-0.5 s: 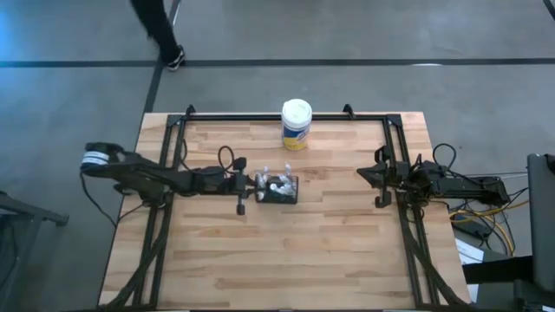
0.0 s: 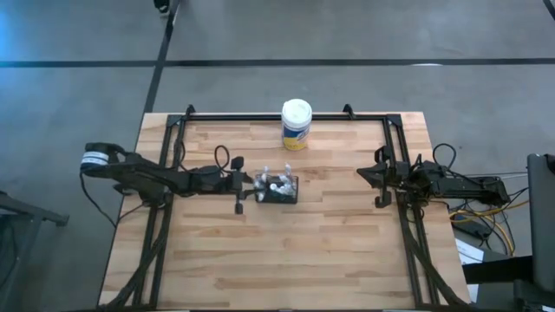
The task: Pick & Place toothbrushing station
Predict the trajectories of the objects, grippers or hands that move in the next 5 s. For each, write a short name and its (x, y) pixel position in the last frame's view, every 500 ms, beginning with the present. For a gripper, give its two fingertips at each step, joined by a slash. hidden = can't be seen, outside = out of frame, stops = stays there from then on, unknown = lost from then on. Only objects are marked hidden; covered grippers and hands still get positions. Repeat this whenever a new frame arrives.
robot's left gripper: (266, 182)/(266, 188) (262, 179)/(262, 185) (263, 183)/(263, 184) (265, 178)/(265, 190) (261, 171)/(260, 186) (258, 168)/(258, 183) (224, 153)/(225, 163) (211, 179)/(211, 179) (217, 185)/(217, 185) stops

